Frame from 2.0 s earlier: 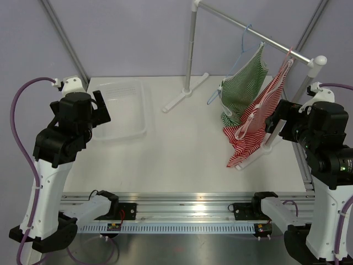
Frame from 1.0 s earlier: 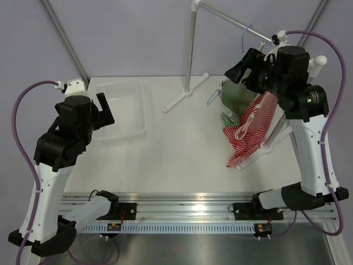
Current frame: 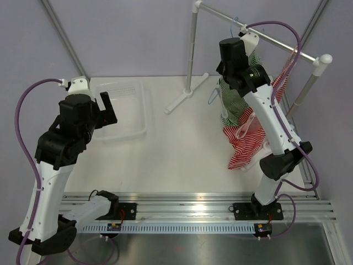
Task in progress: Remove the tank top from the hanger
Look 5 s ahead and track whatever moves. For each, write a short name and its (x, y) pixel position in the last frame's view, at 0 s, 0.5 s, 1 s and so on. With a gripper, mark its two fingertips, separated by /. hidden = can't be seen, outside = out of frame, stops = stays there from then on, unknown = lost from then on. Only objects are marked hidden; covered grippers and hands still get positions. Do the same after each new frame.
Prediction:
green striped tank top: (237, 90) (234, 89) (217, 106) (194, 121) (188, 132) (183, 130) (182, 140) (181, 146) (181, 152) (185, 150) (185, 150)
blue wire hanger: (234, 62) (231, 49) (214, 86) (193, 104) (192, 105) (191, 120) (190, 95) (195, 71) (221, 64) (223, 66) (226, 59)
robot's left gripper: (86, 115)/(111, 110) (86, 112)/(111, 107) (95, 88)/(121, 85) (139, 77)/(161, 82) (156, 80)/(164, 83) (146, 81)/(146, 81) (146, 85)/(147, 85) (168, 113)/(168, 113) (149, 112)/(167, 119) (137, 110)/(158, 116) (136, 114)/(156, 121)
robot's right gripper: (227, 65)/(227, 65) (225, 54)/(225, 54) (210, 87)/(210, 87) (196, 109)/(196, 109) (196, 113)/(196, 113) (200, 131)/(200, 131) (205, 129)/(205, 129) (192, 82)/(192, 82) (217, 80)/(217, 80) (218, 69)/(218, 69) (220, 62)/(220, 62)

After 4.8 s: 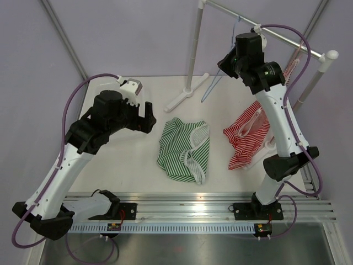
green striped tank top: (185, 150) (185, 150) (185, 150) (185, 150) (185, 150) (186, 152) (178, 134) (145, 100) (126, 104) (122, 116) (121, 118)
blue wire hanger: (226, 61) (224, 56) (229, 60) (230, 61) (232, 60) (232, 60) (234, 58) stops
robot's left gripper: (135, 113)/(156, 120) (137, 114)/(157, 121) (140, 114)/(160, 122) (157, 121)/(176, 130) (175, 139)/(192, 147) (177, 157)/(187, 161) (177, 149)/(178, 149) (136, 89)/(136, 89) (119, 96)/(119, 96) (106, 108)/(124, 100) (128, 98)/(150, 96)
robot's right gripper: (221, 64)/(221, 64) (220, 58)/(220, 58) (224, 64)/(224, 64) (214, 62)/(230, 76) (230, 81)/(249, 88) (239, 88)/(258, 84) (240, 90)/(260, 86) (249, 86)/(272, 84) (246, 79)/(270, 79) (251, 75)/(276, 81) (265, 75)/(289, 86)

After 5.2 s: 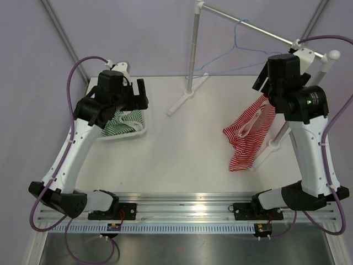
red striped tank top: (255, 123) (254, 123) (254, 123) (253, 113) (239, 122) (224, 139) (221, 141) (220, 141) (219, 140) (214, 140) (206, 139)
pink wire hanger: (274, 91) (273, 90) (273, 90) (275, 77) (254, 100) (239, 124) (235, 123) (232, 120) (230, 117) (225, 120) (223, 114)
robot's left gripper: (126, 102)/(148, 101) (126, 105)/(147, 105) (126, 105)/(148, 105) (130, 100)/(151, 101) (158, 74)/(180, 80) (189, 80)/(207, 92) (188, 87)/(206, 100) (185, 85)/(205, 98) (193, 92)/(199, 96) (179, 87)/(179, 87) (164, 87)/(164, 87)
robot's right gripper: (263, 82)/(285, 92) (268, 87)/(276, 91) (272, 92)/(272, 92) (271, 78)/(271, 78) (250, 110)/(250, 110) (236, 135)/(236, 135) (234, 132)/(234, 132) (232, 128)/(232, 128) (229, 127)/(229, 127) (227, 133)/(227, 133) (230, 129)/(230, 129)

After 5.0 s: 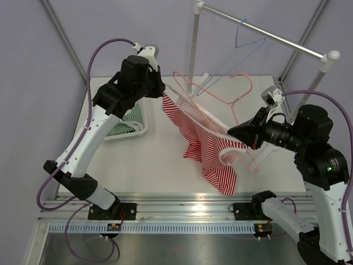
red striped tank top: (206, 138) (208, 155) (204, 158) (202, 159) (199, 162) (199, 162) (199, 162) (198, 163) (194, 164) (183, 142) (143, 94)
pink wire hanger: (222, 116) (246, 56) (273, 68) (278, 90) (274, 72) (270, 77) stops
robot's left gripper: (163, 87)/(164, 87) (193, 116)/(193, 116) (182, 125)/(183, 126) (162, 112)/(181, 121) (151, 110)/(171, 119) (155, 114)/(174, 123) (178, 126)/(195, 137) (194, 153)/(208, 166) (192, 169)/(197, 173) (180, 138)/(181, 138) (135, 81)/(136, 81)
robot's right gripper: (230, 130)/(230, 130) (237, 81)/(237, 81) (268, 98)/(268, 98) (269, 100)/(269, 100) (267, 79)/(267, 79) (263, 86)/(263, 86) (253, 82)/(276, 90) (277, 96)/(306, 95) (260, 100)/(286, 97) (260, 101)/(285, 97) (258, 93)/(284, 89)

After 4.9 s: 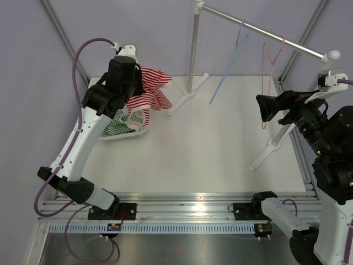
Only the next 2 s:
red striped tank top: (146, 94) (127, 98) (124, 111) stops
robot's left gripper: (140, 84)/(140, 84) (116, 88)/(117, 88) (120, 109)/(123, 109) (98, 91)/(117, 83) (84, 113)/(109, 107)
robot's right gripper: (259, 94)/(284, 91) (250, 86)/(274, 81) (245, 87)/(267, 82) (249, 95)/(272, 97) (269, 110)/(295, 116)

